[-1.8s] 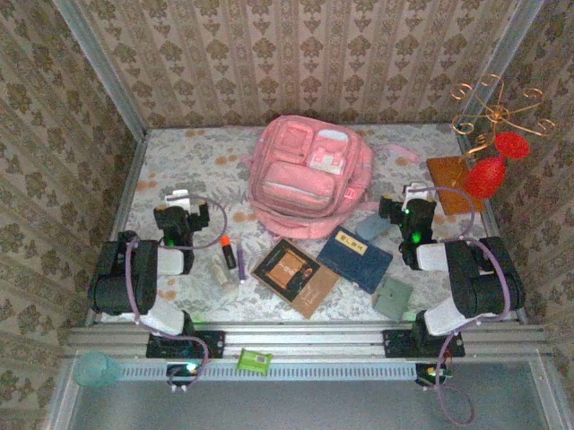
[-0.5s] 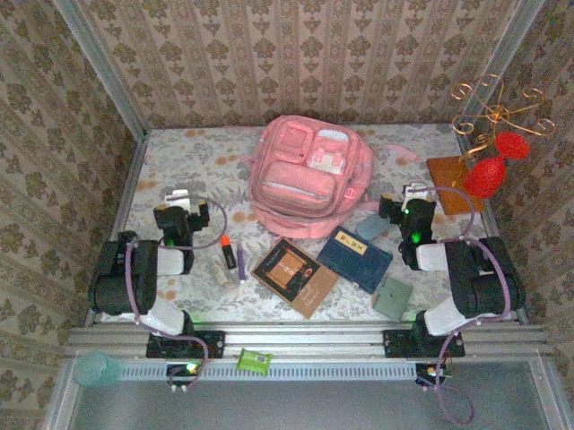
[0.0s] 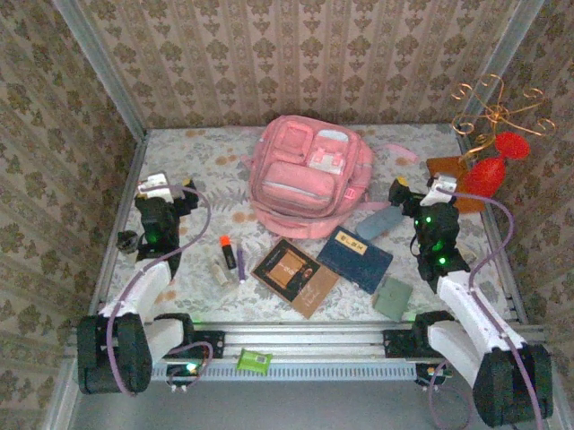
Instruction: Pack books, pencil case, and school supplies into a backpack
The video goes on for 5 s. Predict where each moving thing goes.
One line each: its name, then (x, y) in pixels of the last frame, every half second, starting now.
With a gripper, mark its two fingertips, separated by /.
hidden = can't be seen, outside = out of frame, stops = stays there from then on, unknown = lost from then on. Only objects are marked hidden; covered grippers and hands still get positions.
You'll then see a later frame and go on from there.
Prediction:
pink backpack: (309, 176) (309, 176) (311, 176) (302, 175) (293, 172) (293, 169) (294, 168) (289, 168) (283, 168) (280, 168) (278, 168)
left gripper: (143, 185)/(187, 181) (230, 168)/(261, 179) (241, 181)/(264, 191) (236, 183)/(248, 190) (226, 174)/(233, 178) (223, 161)/(232, 168) (227, 155)/(240, 165) (248, 173)/(265, 186) (268, 191)/(291, 206) (273, 194)/(294, 211) (276, 196)/(296, 213)
right gripper: (401, 179)/(443, 177) (363, 177)/(396, 170) (345, 187)/(371, 177) (342, 184)/(366, 176) (345, 175)/(366, 168) (347, 175)/(360, 169) (347, 180)/(352, 175) (338, 180)/(344, 175) (329, 179)/(335, 175) (325, 177)/(331, 173) (322, 176)/(327, 172)

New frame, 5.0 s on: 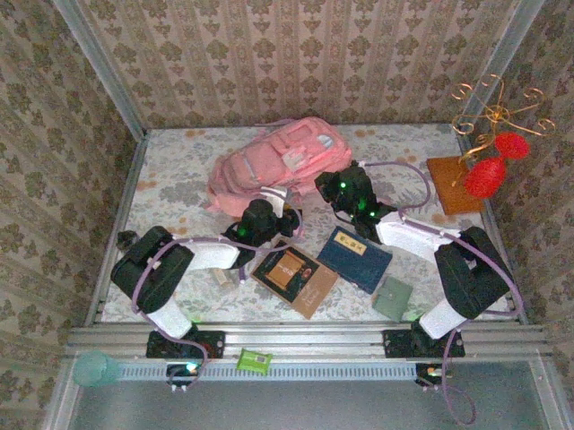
left gripper: (276, 196)/(296, 213) (275, 191)/(293, 203) (275, 190)/(292, 201) (279, 193)/(290, 200) (283, 196)/(287, 200) (276, 198)/(280, 202) (269, 198)/(274, 202) (265, 200)/(270, 204) (265, 200)/(269, 204) (269, 201)/(274, 204) (273, 202)/(278, 206)
right gripper: (322, 176)/(327, 172) (321, 176)/(326, 172) (321, 176)/(326, 172) (322, 178)/(327, 174) (323, 180)/(328, 176) (331, 180)/(336, 176) (339, 176)/(345, 172) (342, 173)/(348, 170) (343, 167)/(349, 163) (332, 175)/(349, 167) (318, 188)/(340, 177)

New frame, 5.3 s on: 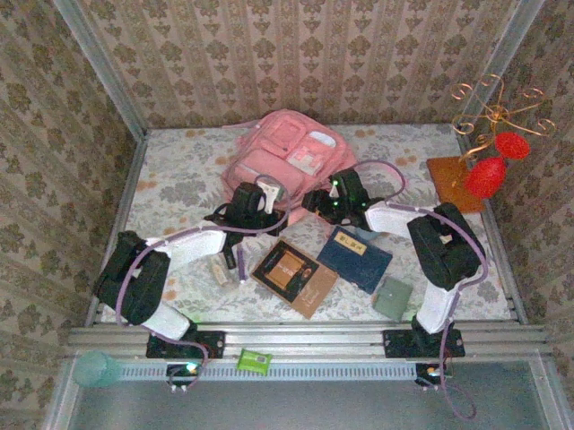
pink backpack: (286, 168) (288, 169) (291, 171) (298, 172) stops
left gripper: (274, 202)/(279, 206) (274, 204)/(278, 207) (269, 205)/(274, 209) (249, 205)/(261, 214) (246, 205)/(269, 221) (276, 201)/(301, 218) (282, 199)/(303, 211) (278, 199)/(289, 206) (264, 200)/(271, 204) (267, 202)/(274, 207) (271, 204)/(278, 209)
right gripper: (309, 196)/(328, 185) (317, 195)/(325, 190) (325, 194)/(330, 190) (339, 187)/(344, 183) (351, 182)/(356, 178) (341, 186)/(347, 182) (338, 188)/(343, 185) (337, 189)/(343, 186) (340, 190)/(345, 186) (331, 196)/(343, 190) (322, 203)/(340, 193)

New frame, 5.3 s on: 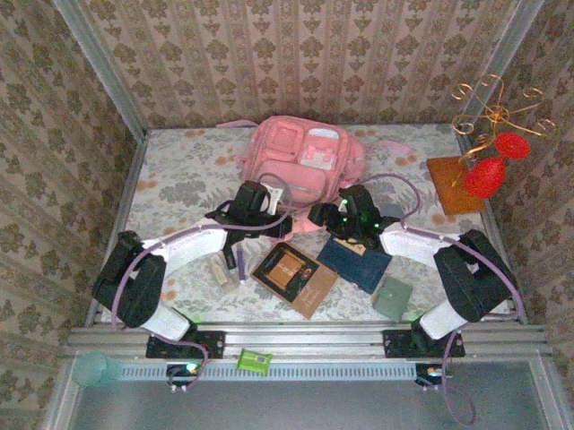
pink backpack: (302, 173) (302, 174) (301, 175) (300, 176) (299, 177) (300, 177) (300, 177) (299, 175) (307, 175) (314, 174) (314, 175)
left gripper: (273, 205)/(280, 211) (276, 207)/(282, 212) (272, 207)/(281, 214) (268, 207)/(280, 216) (263, 206)/(278, 218) (269, 204)/(292, 218) (275, 208)/(284, 215) (271, 207)/(282, 214) (256, 206)/(275, 218) (241, 206)/(267, 221) (280, 204)/(301, 223)
right gripper: (317, 207)/(339, 195) (324, 203)/(333, 198) (331, 200)/(339, 195) (339, 196)/(347, 191) (346, 193)/(355, 187) (322, 202)/(350, 189) (326, 202)/(346, 191) (337, 197)/(343, 193) (347, 193)/(353, 189) (358, 189)/(363, 185) (351, 193)/(357, 189)

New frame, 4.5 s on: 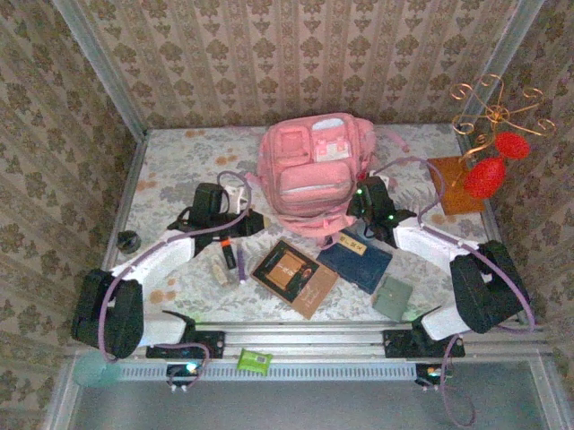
left gripper: (241, 206)/(267, 221) (280, 204)/(301, 223) (297, 206)/(311, 220) (303, 209)/(307, 214) (299, 209)/(304, 213) (295, 208)/(299, 212) (285, 208)/(290, 213) (276, 209)/(281, 213) (273, 208)/(281, 214) (275, 206)/(288, 216) (277, 204)/(295, 217)
right gripper: (358, 189)/(363, 185) (351, 193)/(357, 189) (346, 194)/(352, 190) (343, 195)/(349, 192) (343, 196)/(349, 192) (344, 196)/(350, 192) (348, 194)/(353, 191) (352, 192)/(357, 189) (350, 196)/(360, 190) (346, 203)/(361, 193) (341, 210)/(362, 196)

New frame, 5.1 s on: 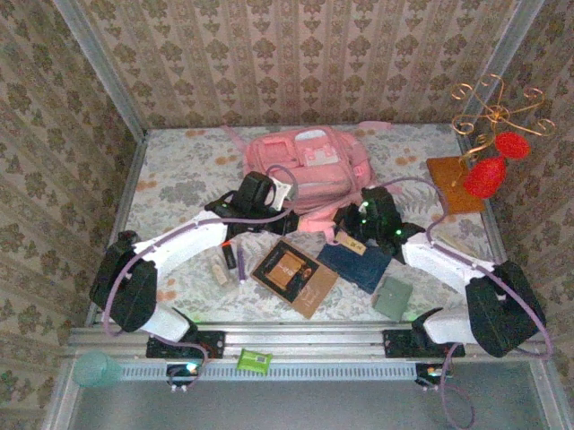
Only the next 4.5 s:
pink backpack: (308, 176) (302, 174) (301, 173) (303, 174) (305, 175) (299, 175) (291, 173) stops
left gripper: (277, 203)/(297, 218) (262, 200)/(290, 218) (254, 199)/(282, 217) (249, 198)/(274, 215) (245, 198)/(266, 213) (236, 191)/(261, 204) (227, 182)/(257, 193) (270, 180)/(297, 197) (296, 179)/(318, 195) (299, 174)/(309, 183)
right gripper: (340, 211)/(362, 197) (350, 192)/(374, 180) (353, 187)/(378, 177) (353, 193)/(377, 181) (353, 199)/(377, 186) (347, 199)/(364, 189) (340, 197)/(348, 191) (337, 196)/(343, 192) (336, 198)/(342, 194) (338, 201)/(343, 197)

